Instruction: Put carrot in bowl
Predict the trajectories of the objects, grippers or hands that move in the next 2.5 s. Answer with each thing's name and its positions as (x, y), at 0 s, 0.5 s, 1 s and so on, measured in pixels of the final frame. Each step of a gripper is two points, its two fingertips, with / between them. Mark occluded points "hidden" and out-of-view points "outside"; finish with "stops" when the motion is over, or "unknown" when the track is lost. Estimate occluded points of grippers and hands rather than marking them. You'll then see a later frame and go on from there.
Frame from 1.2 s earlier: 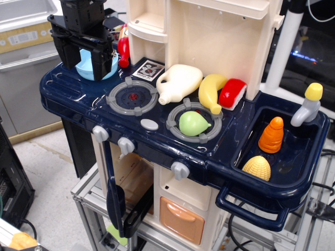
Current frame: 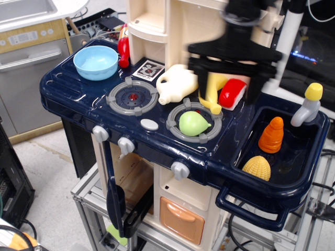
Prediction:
orange toy carrot: (272, 136) (272, 136) (272, 136) (271, 135) (268, 125) (264, 116)
black robot gripper: (203, 98)/(251, 103) (219, 107)/(266, 112) (234, 116)/(282, 121) (248, 122)/(294, 127) (251, 115)/(288, 119) (254, 108)/(283, 112)

